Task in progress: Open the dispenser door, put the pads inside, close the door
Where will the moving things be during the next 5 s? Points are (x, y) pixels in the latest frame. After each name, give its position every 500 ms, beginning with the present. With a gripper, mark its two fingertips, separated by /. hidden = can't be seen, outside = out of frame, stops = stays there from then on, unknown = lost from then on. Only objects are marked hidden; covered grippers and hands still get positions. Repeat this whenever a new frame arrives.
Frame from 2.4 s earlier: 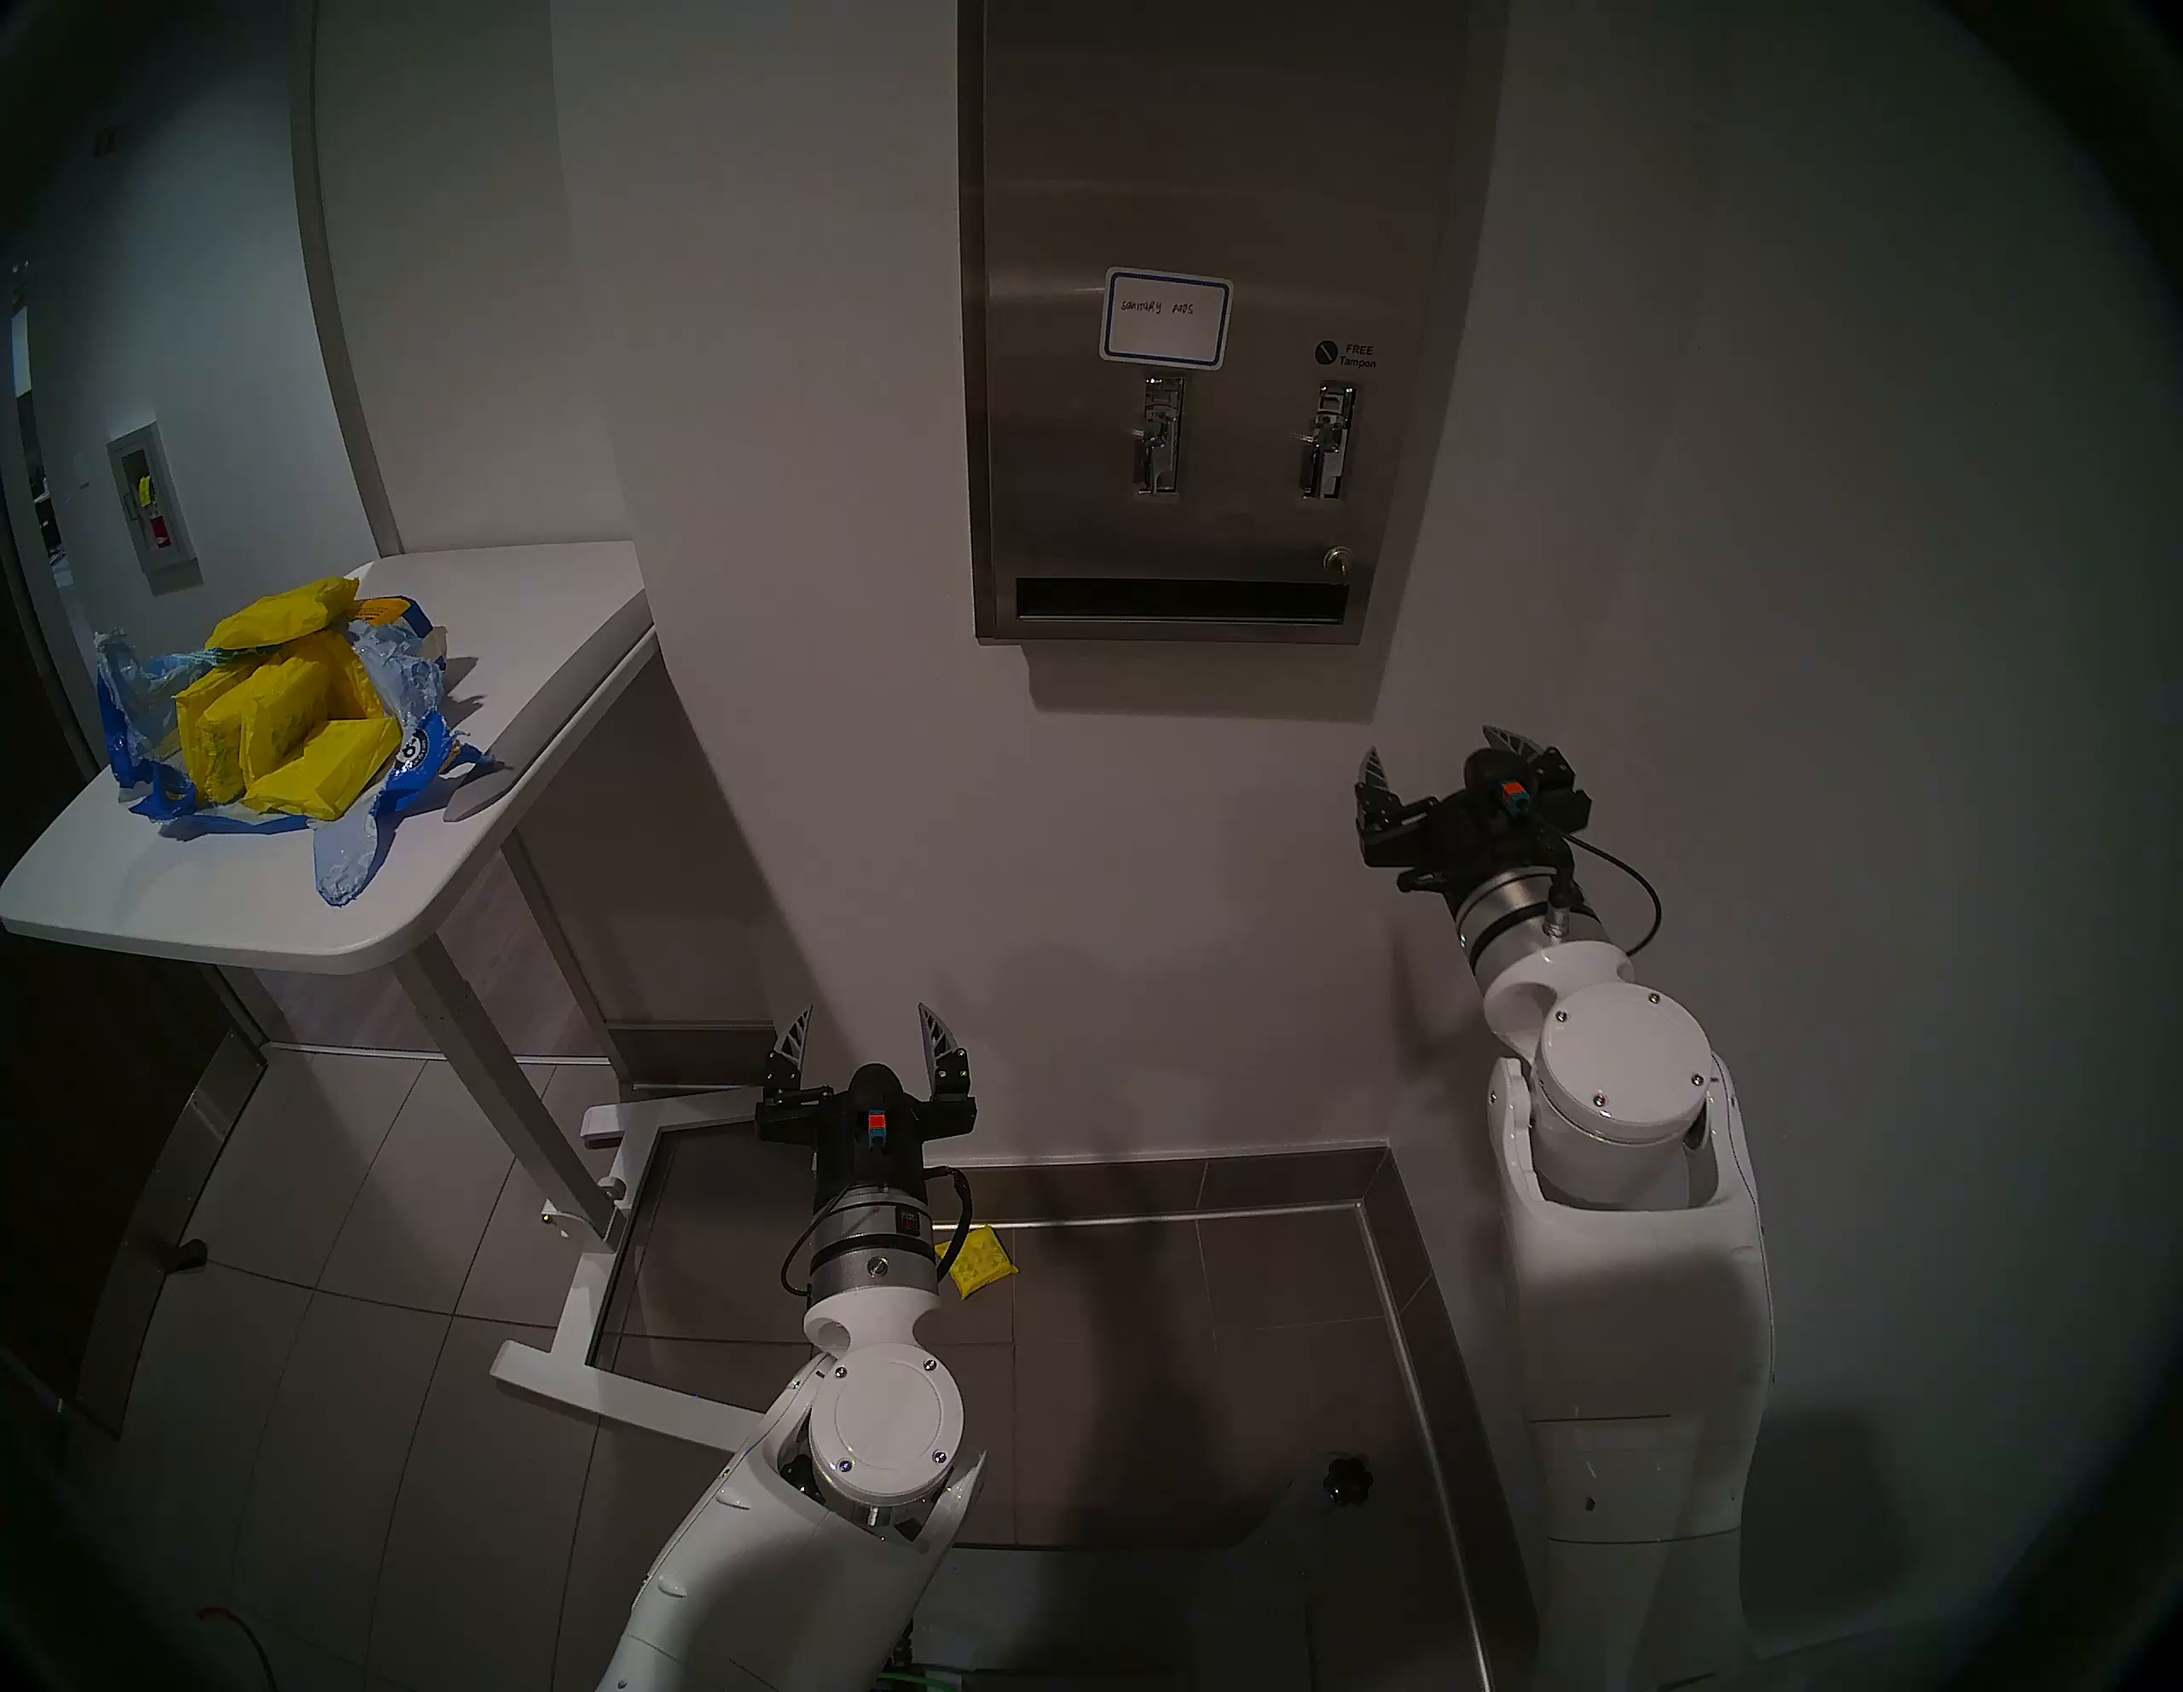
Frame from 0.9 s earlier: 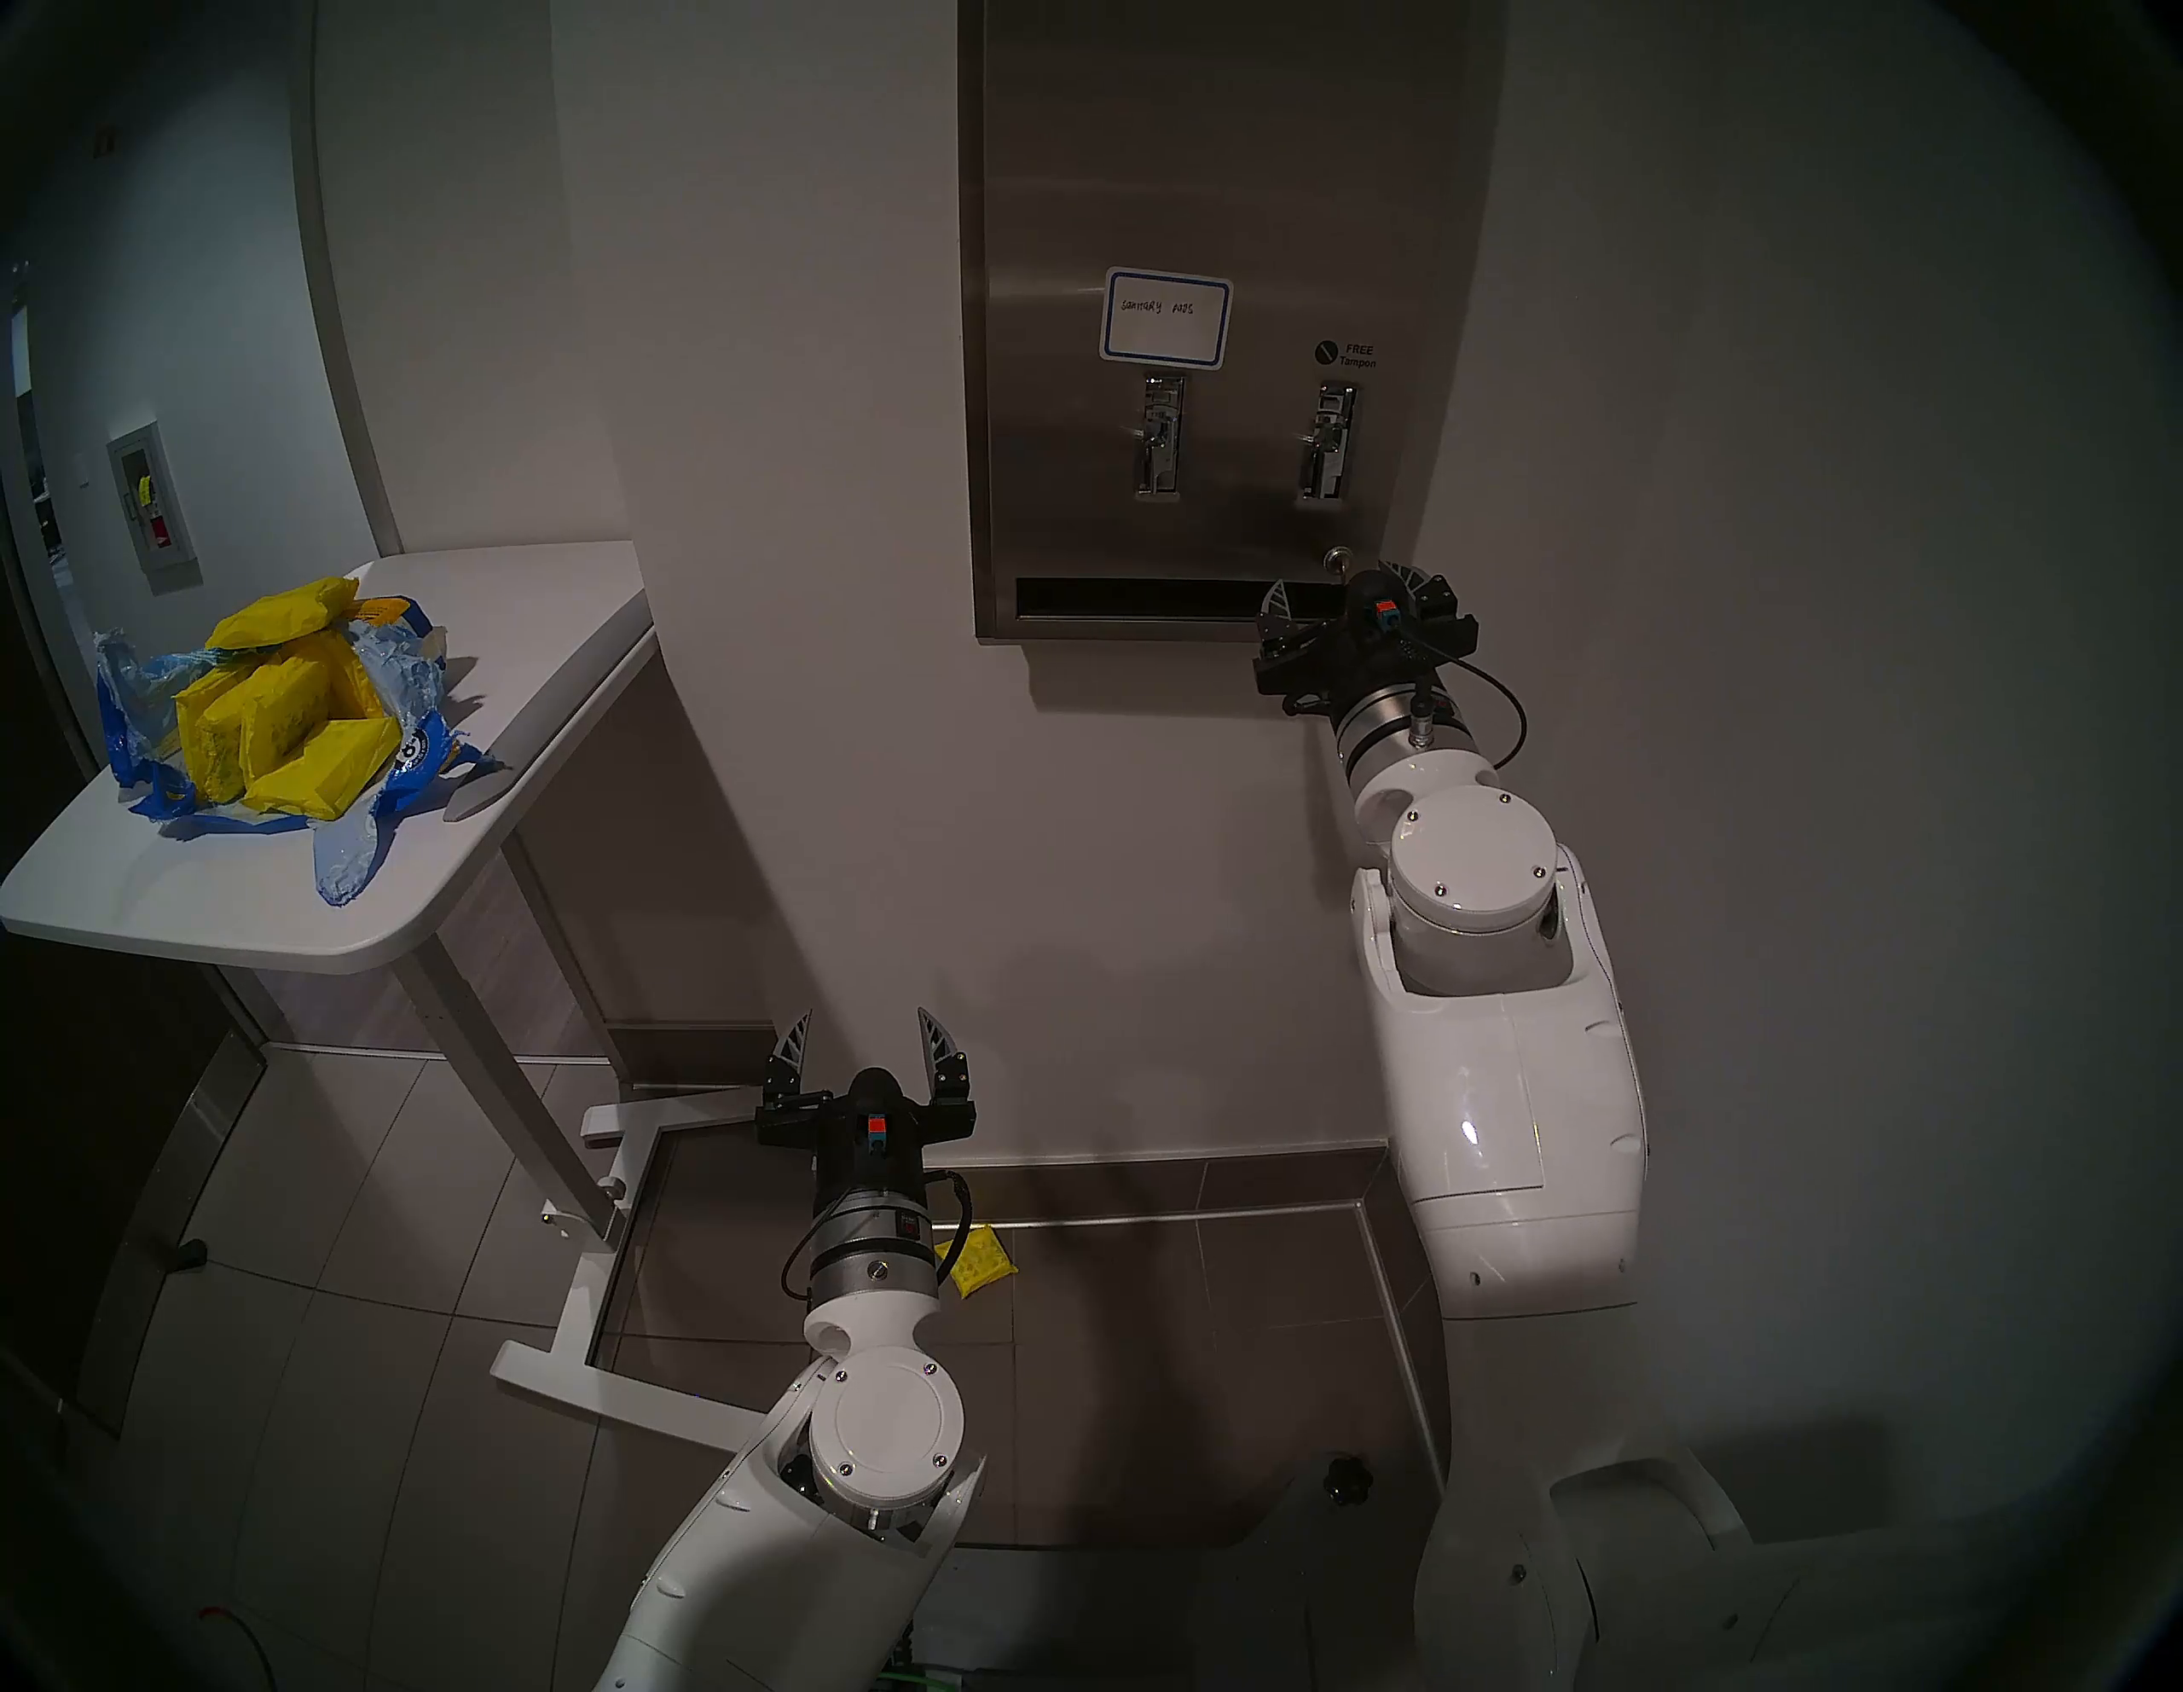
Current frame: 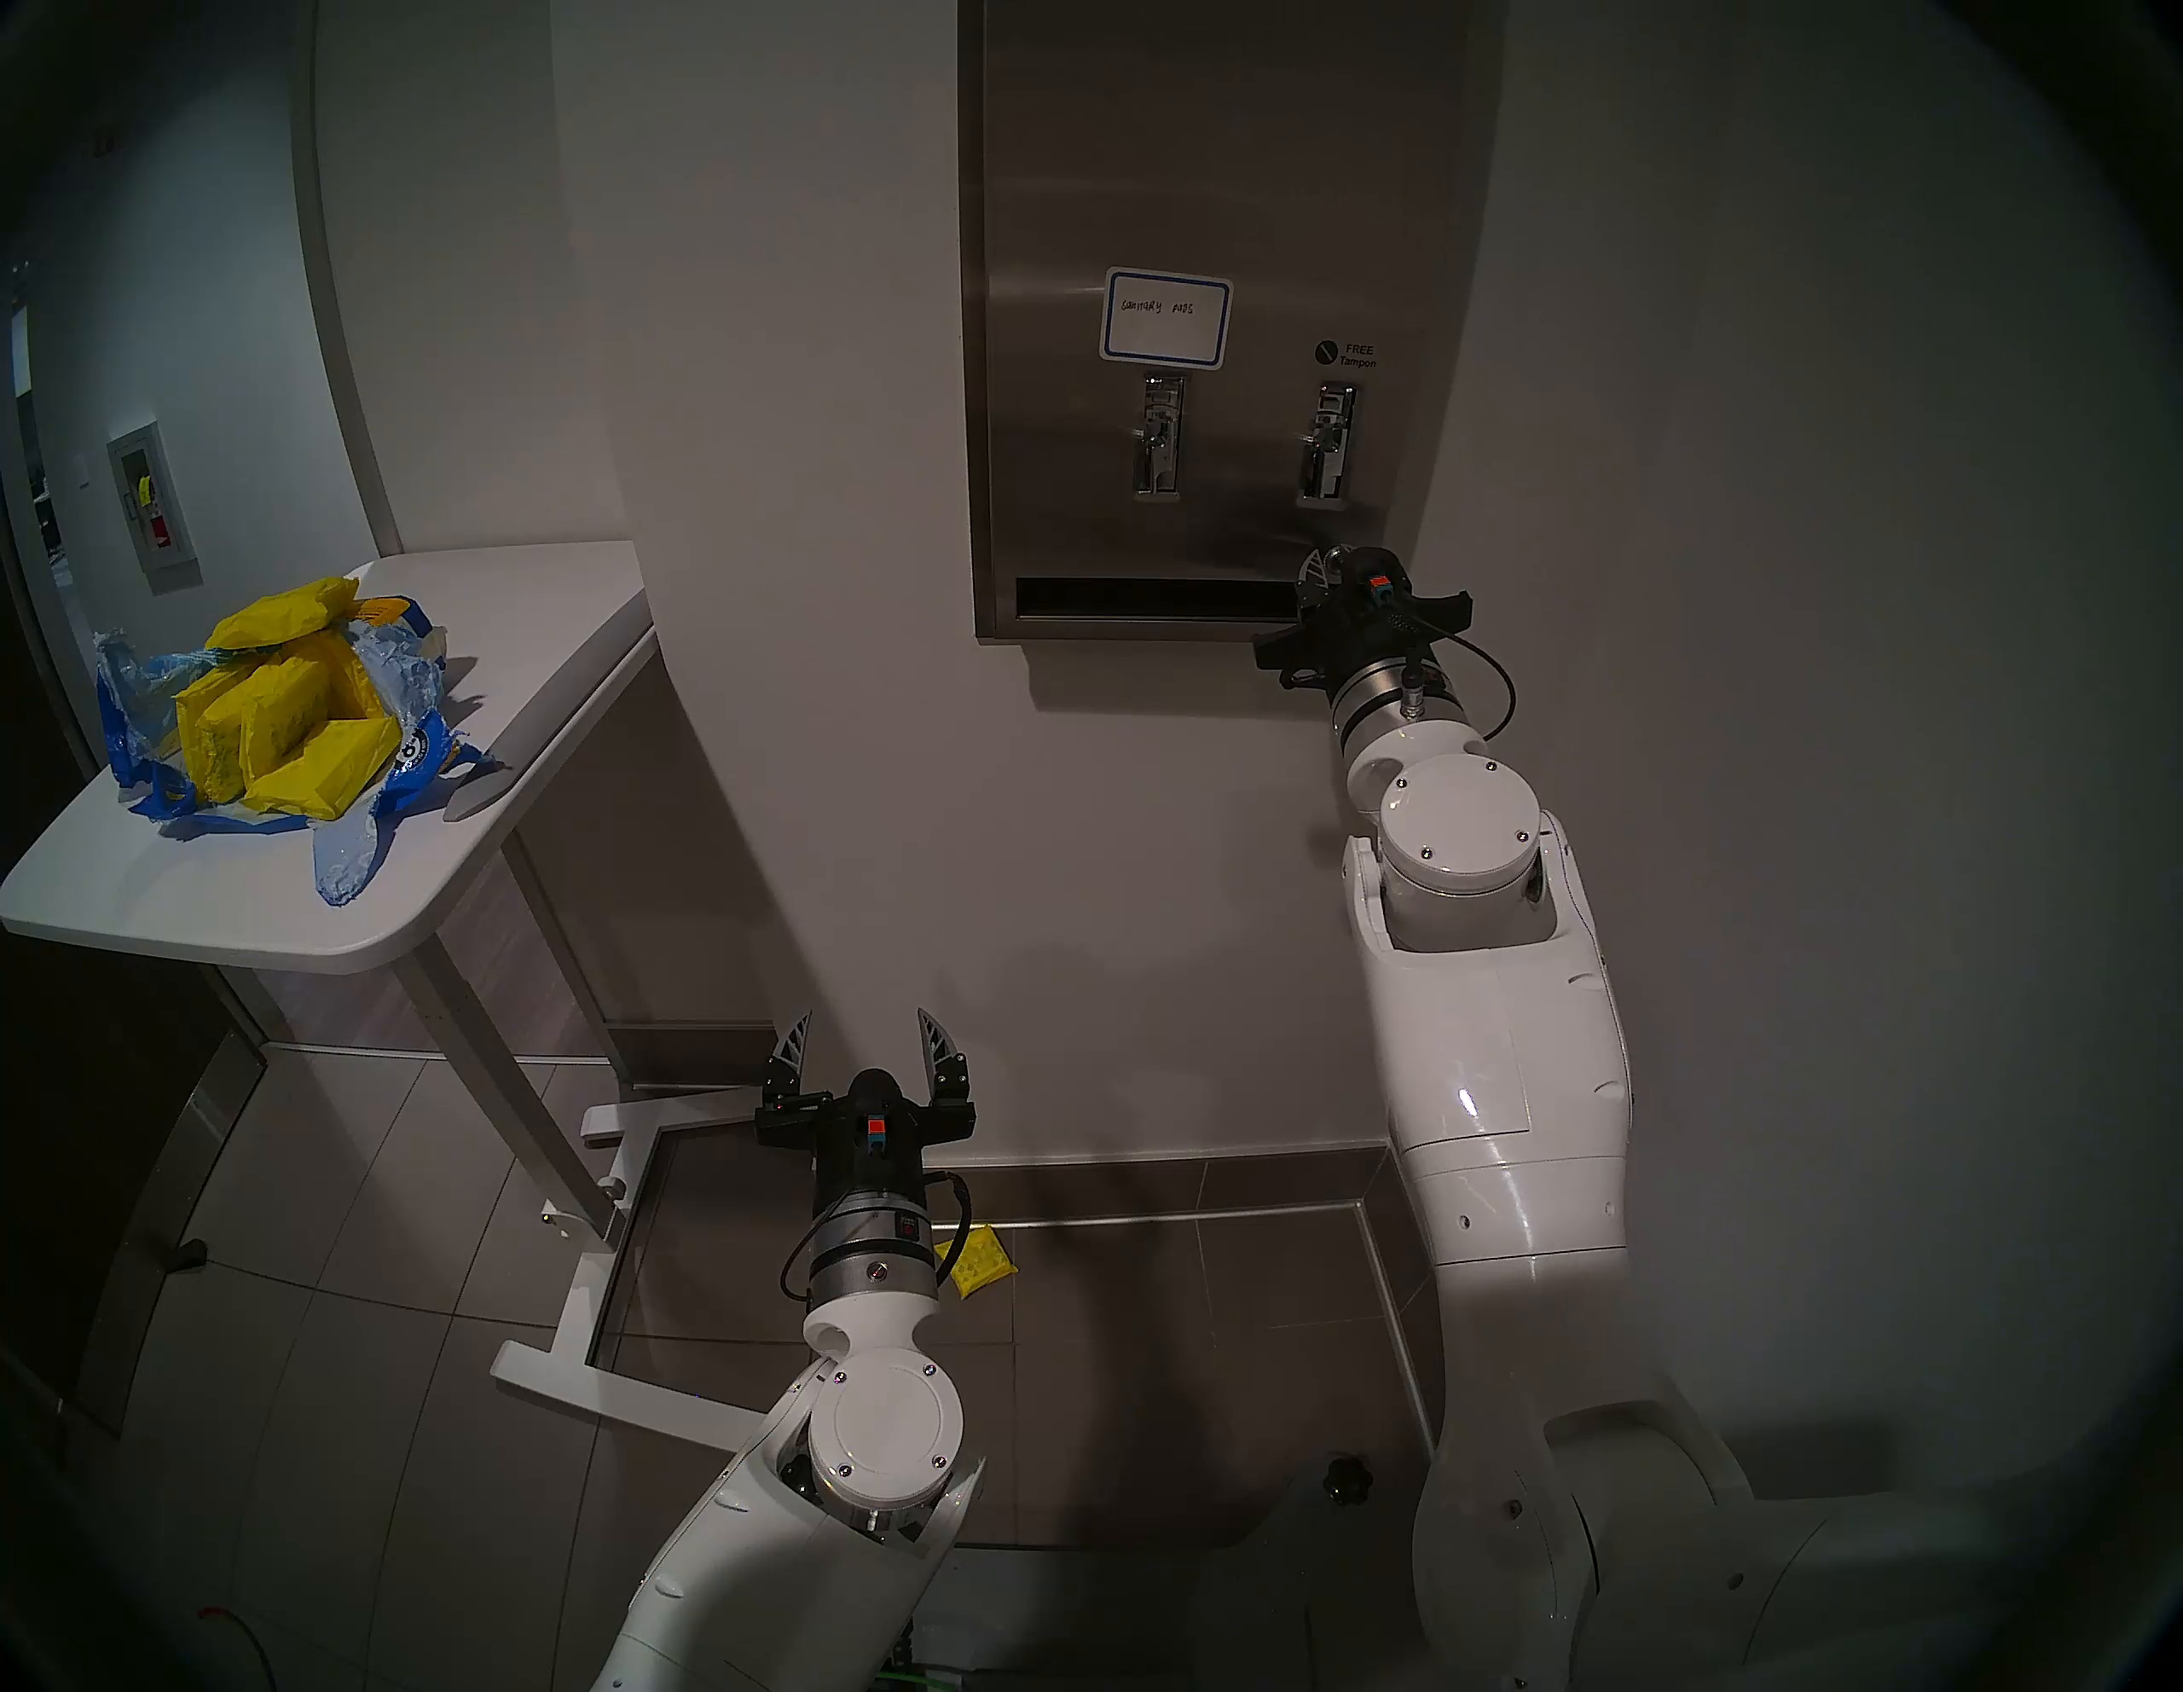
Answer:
robot's right gripper: (1363, 576)/(1320, 585) (1367, 587)/(1329, 595) (1364, 593)/(1341, 598) (1356, 596)/(1353, 597) (1360, 603)/(1357, 604) (1364, 611)/(1362, 611) (1394, 655)/(1391, 656) (1404, 676)/(1402, 677) (1469, 687)/(1466, 688) (1471, 661)/(1469, 662) (1429, 638)/(1426, 638)

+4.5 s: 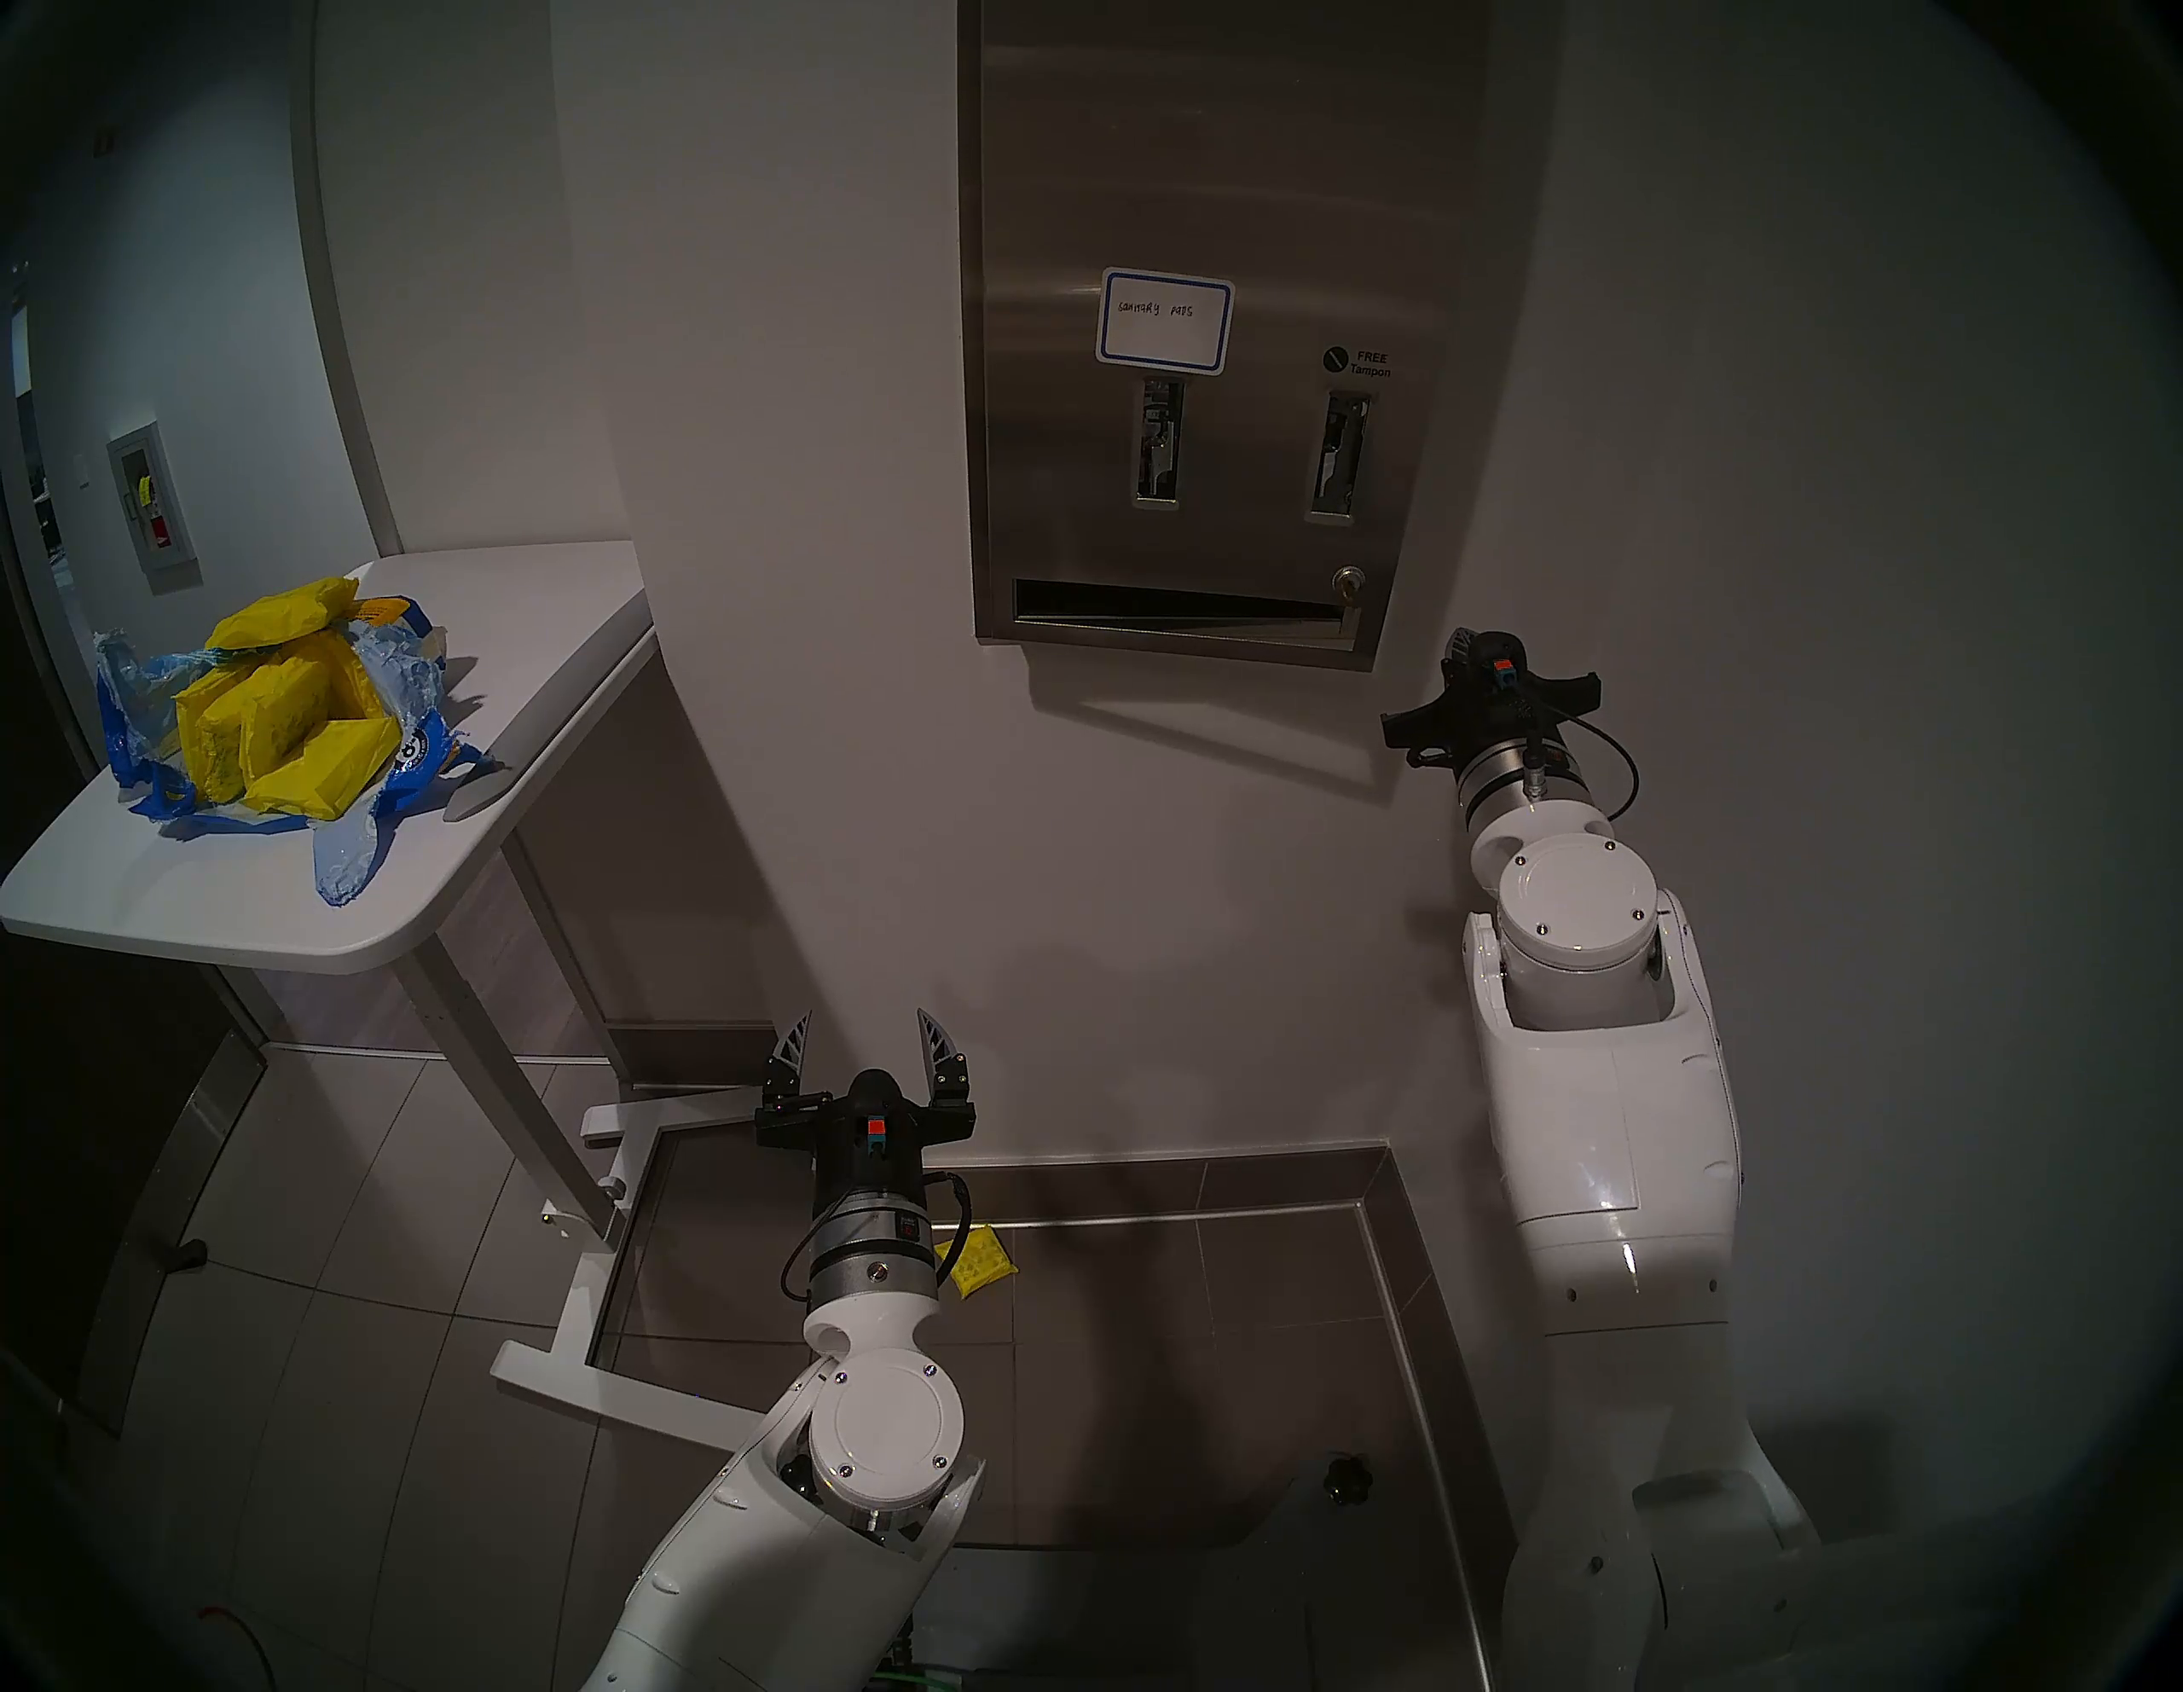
robot's right gripper: (1471, 661)/(1469, 662) (1429, 638)/(1426, 638) (1409, 614)/(1407, 615) (1407, 606)/(1405, 607) (1409, 608)/(1407, 610) (1442, 622)/(1440, 624) (1492, 654)/(1491, 656) (1455, 633)/(1453, 635) (1436, 599)/(1434, 601) (1432, 591)/(1430, 593) (1418, 547)/(1416, 550)

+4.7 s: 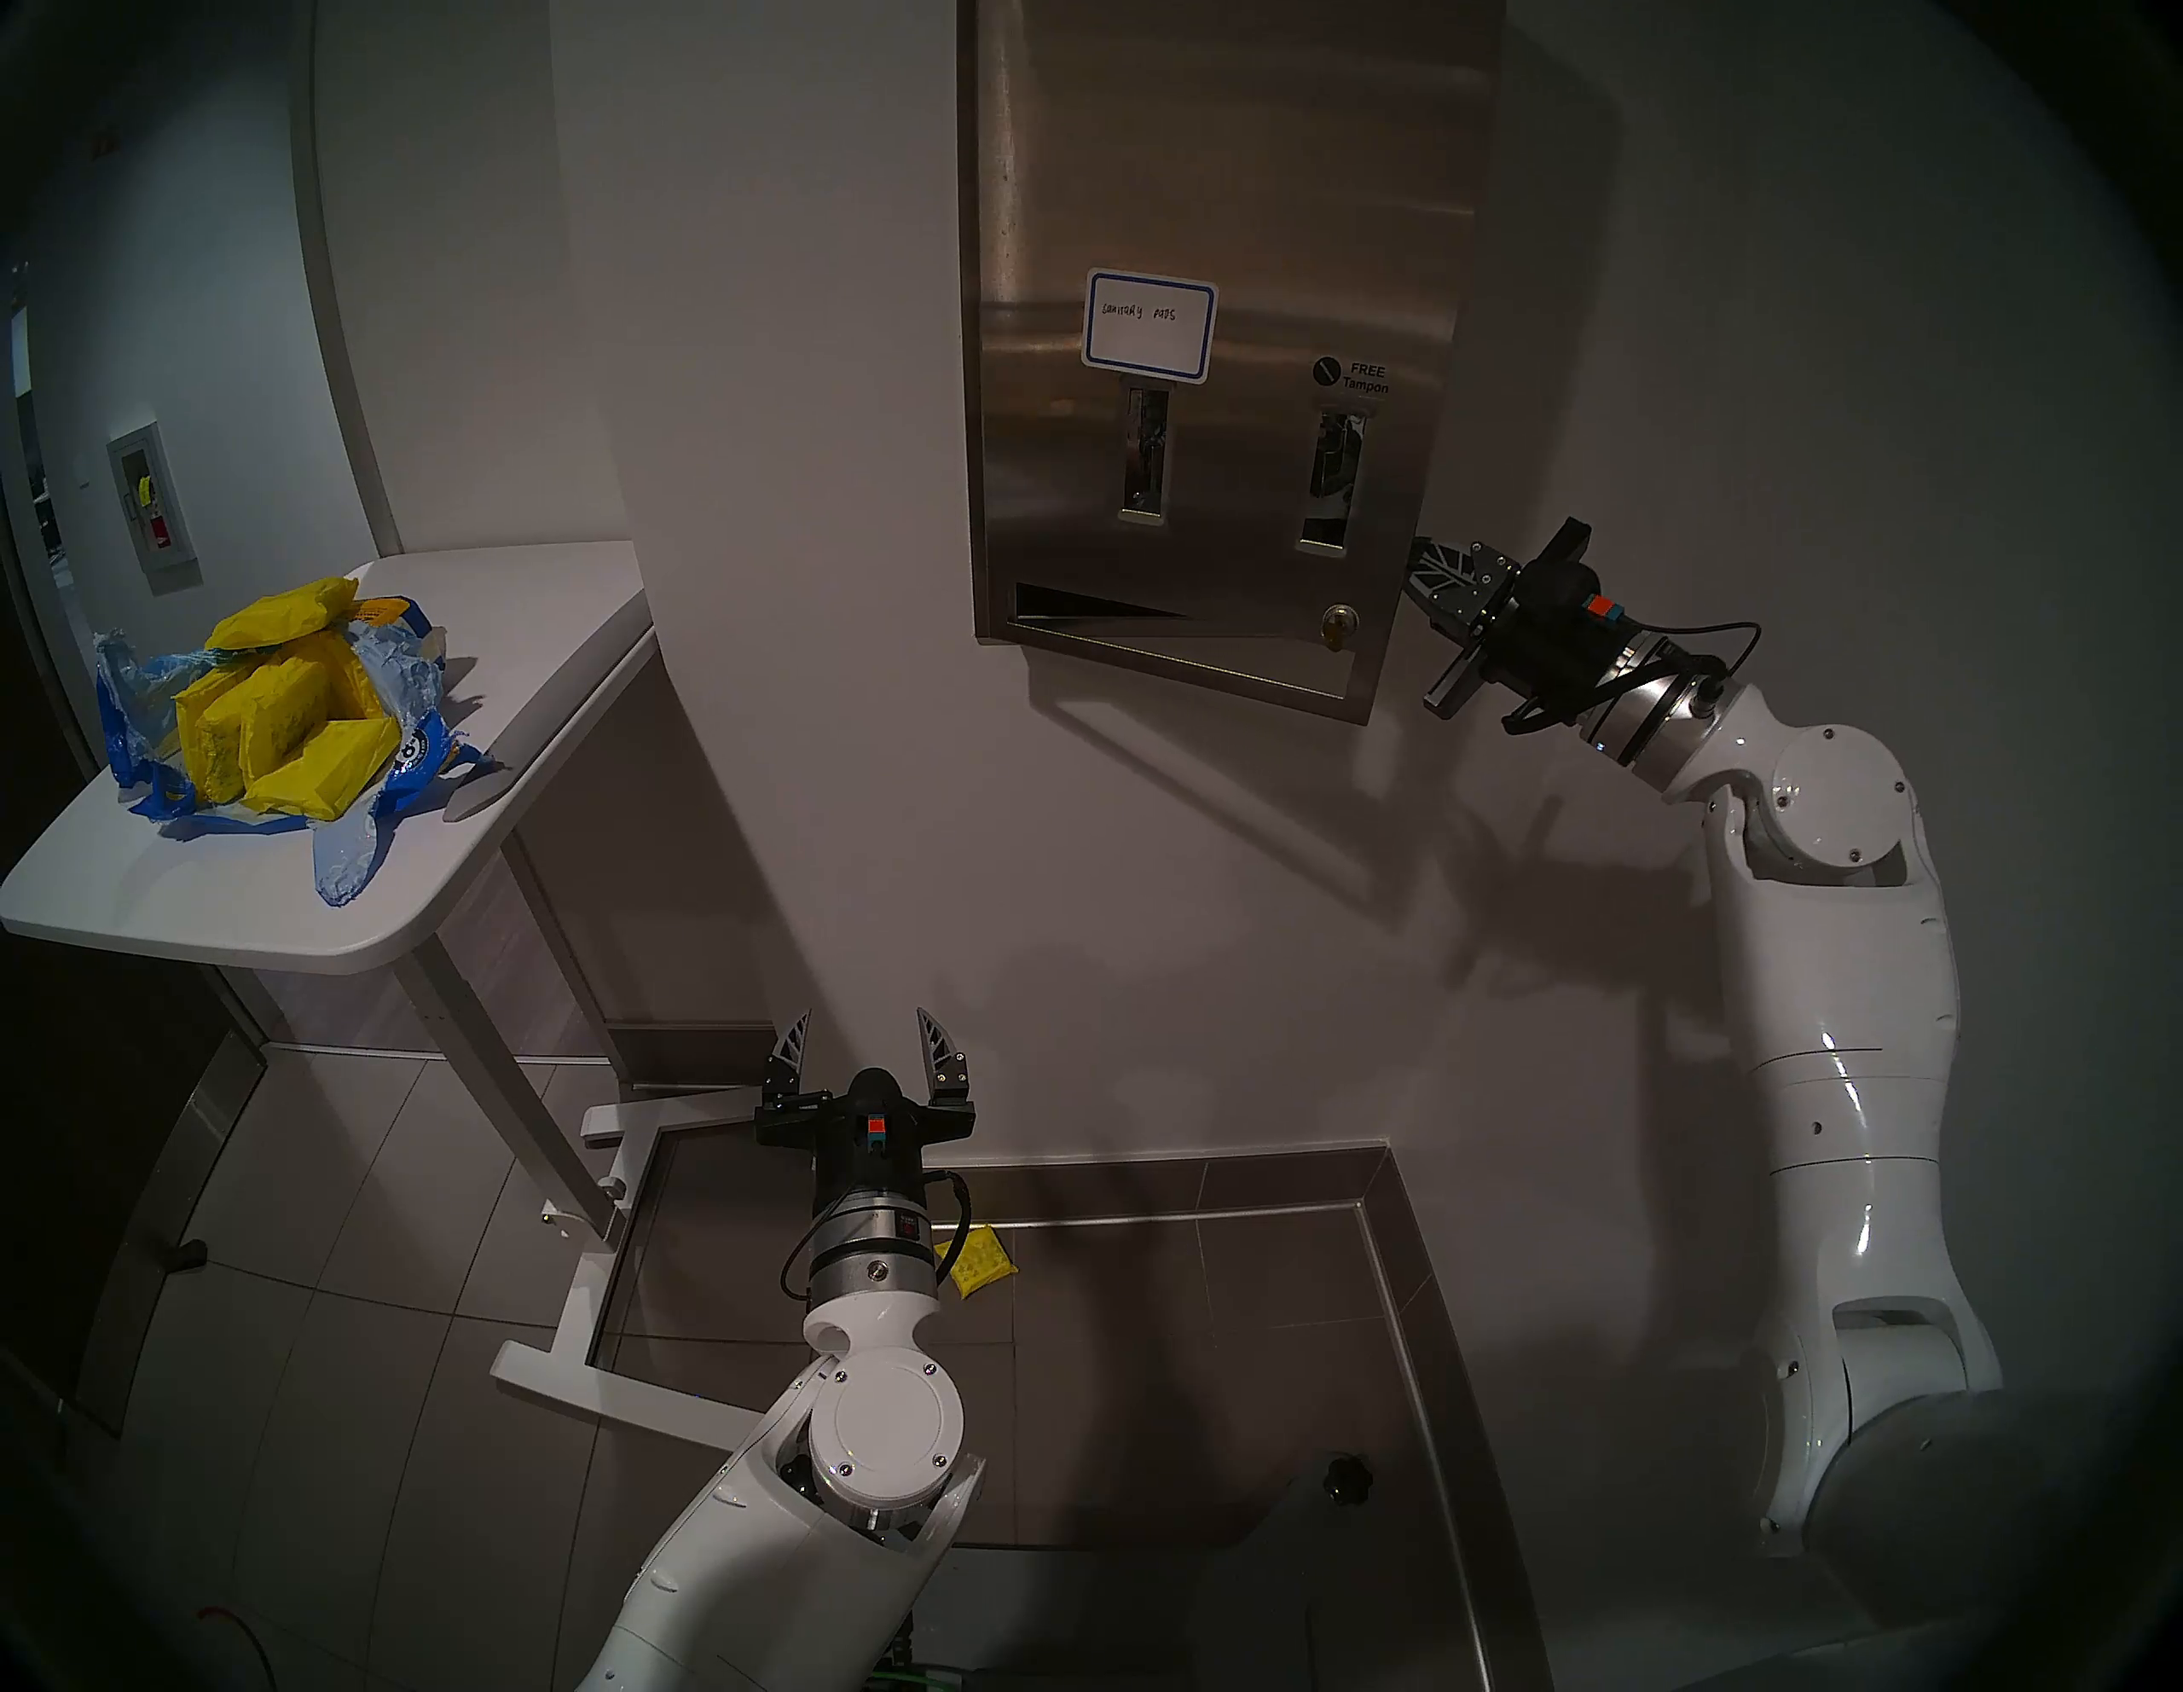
stainless steel dispenser door: (1211, 304) (1161, 322) (1112, 341) (1073, 348) (1071, 348) (1077, 348) (1051, 348) (900, 348) (810, 344) (793, 341) (770, 329)
robot's right gripper: (1434, 571)/(1432, 573) (1382, 538)/(1380, 541) (1278, 506)/(1276, 508) (1252, 484)/(1250, 485) (1235, 545)/(1233, 547) (1144, 524)/(1142, 526) (1106, 509)/(1104, 510) (986, 431)/(984, 432) (1005, 323)/(1002, 324) (944, 335)/(941, 336) (868, 362)/(865, 364)

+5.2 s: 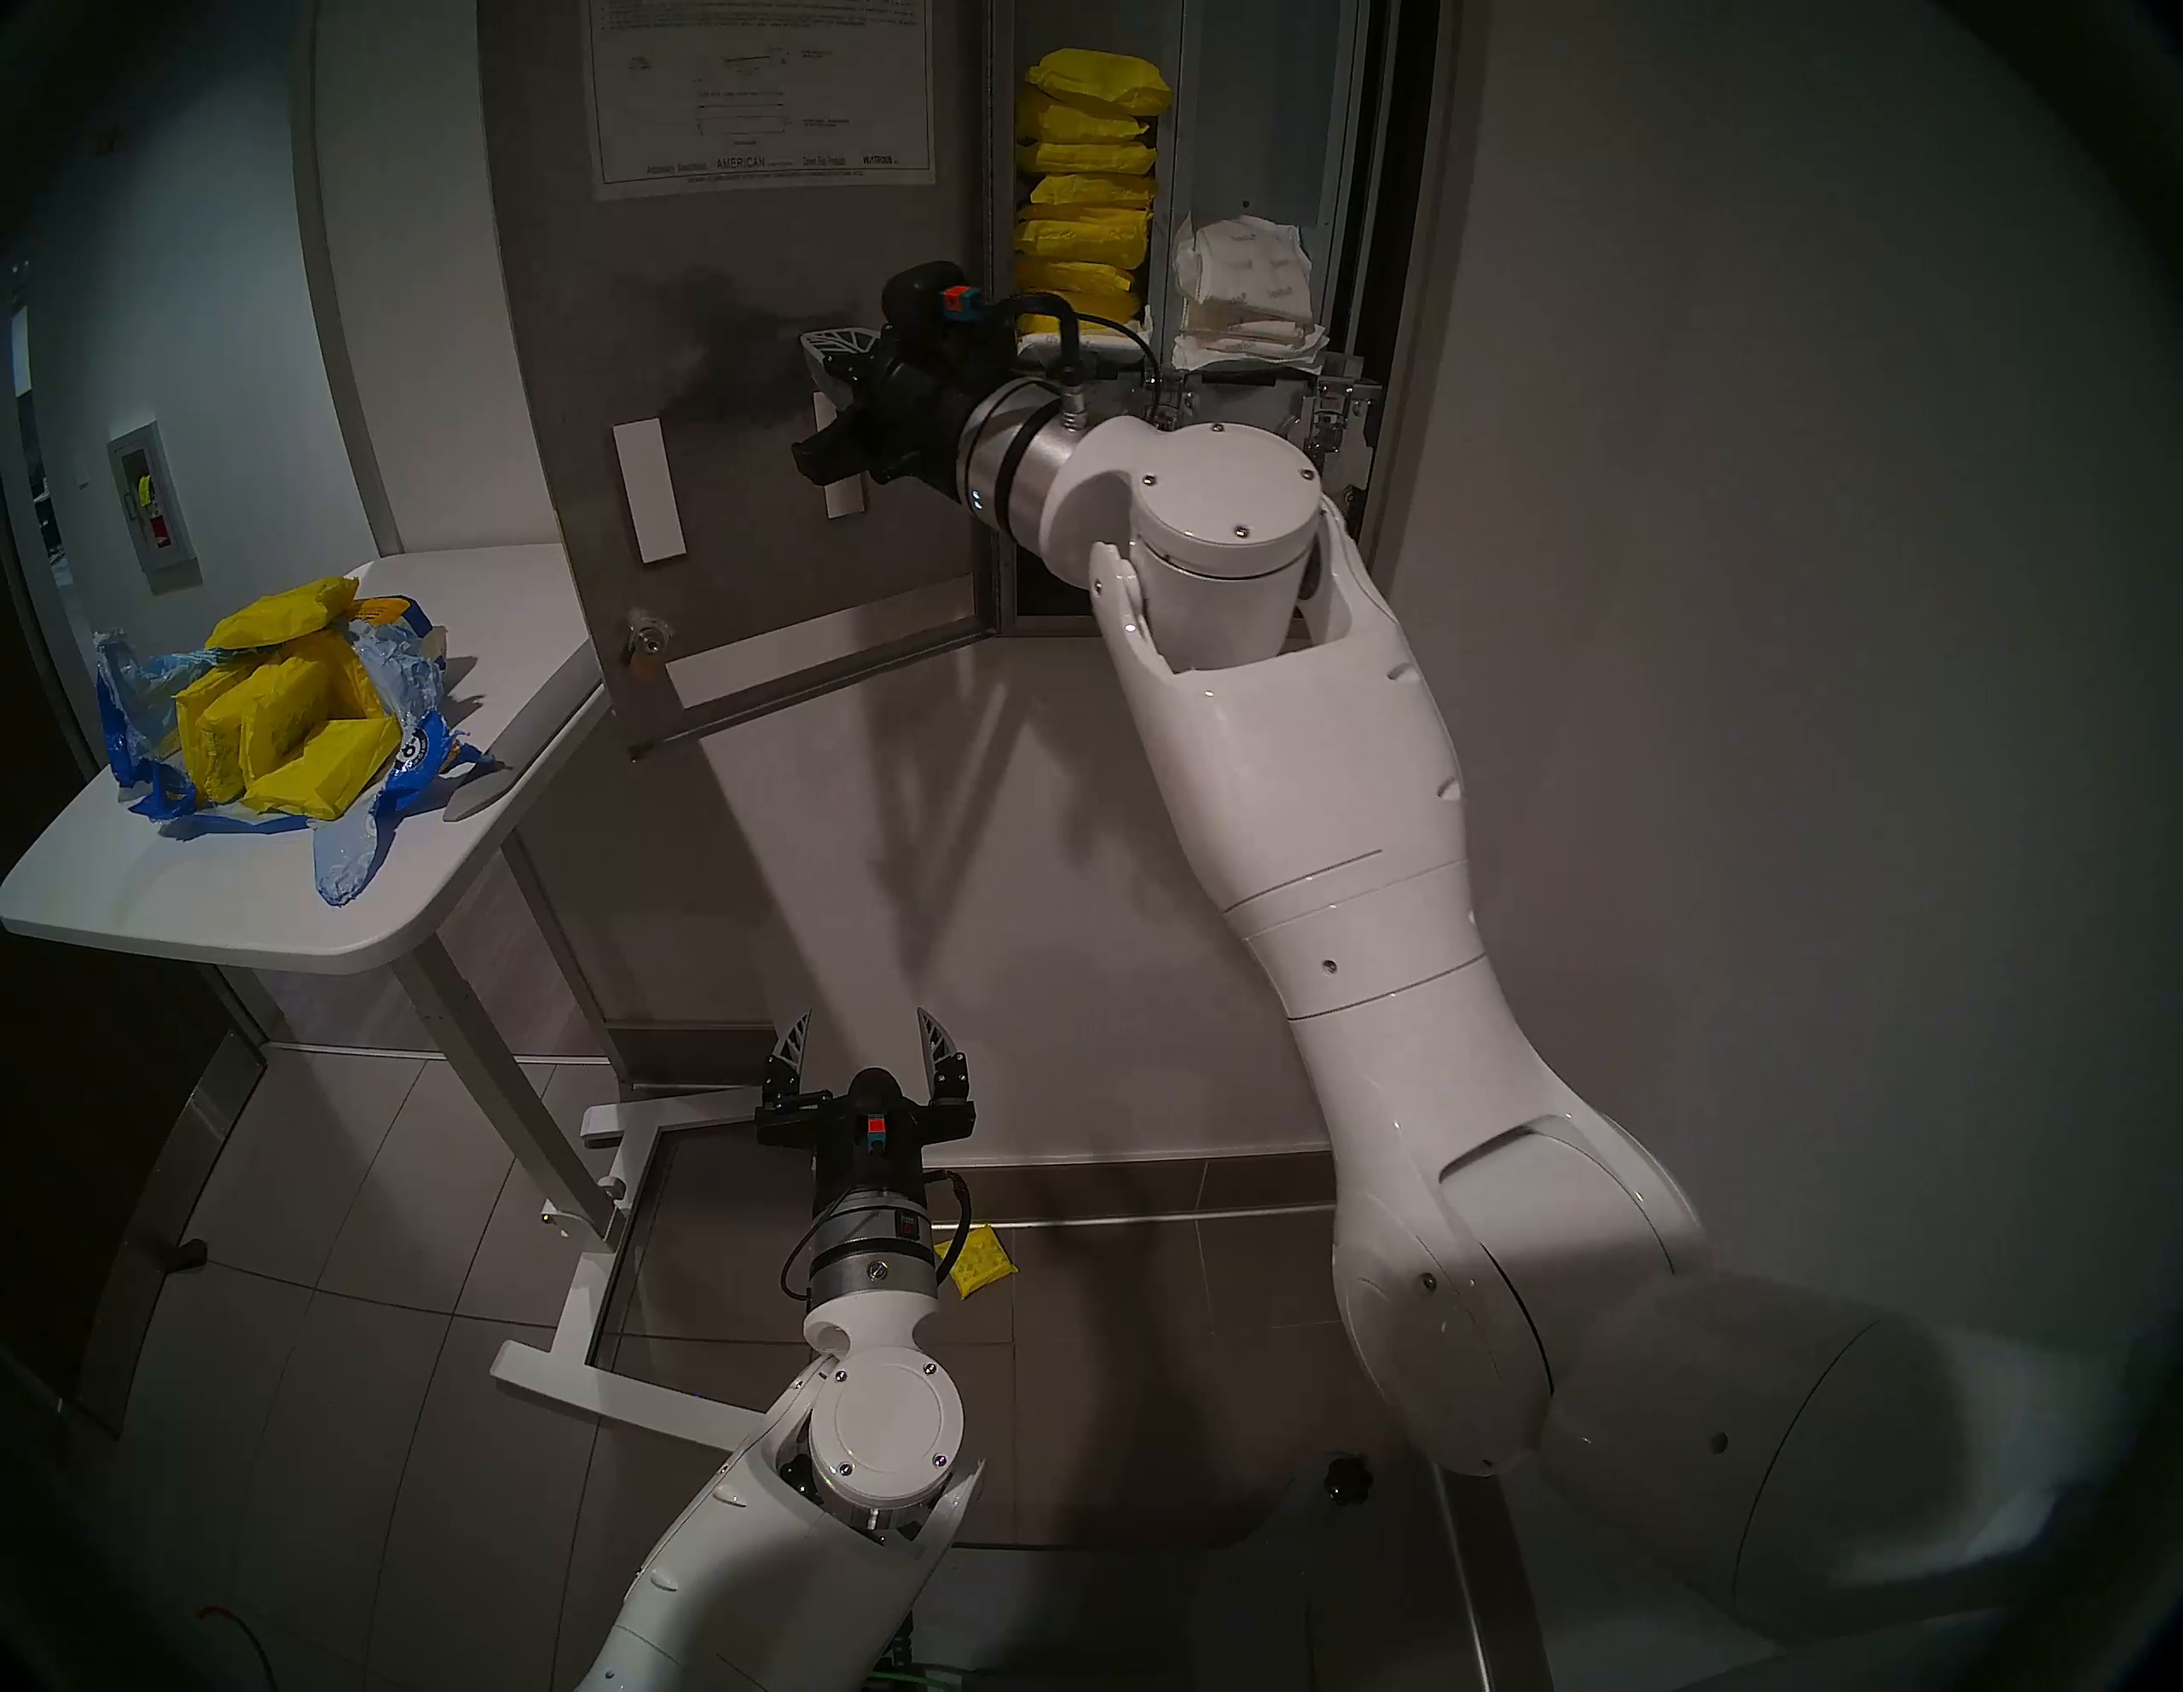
robot's right gripper: (845, 360)/(842, 361) (808, 338)/(805, 339) (809, 334)/(807, 335) (776, 327)/(773, 329) (793, 302)/(790, 304) (899, 270)/(897, 272) (1027, 191)/(1024, 194) (1334, 108)/(1331, 109) (1517, 66)/(1514, 67) (1699, 253)/(1696, 252) (1697, 525)/(1695, 525)

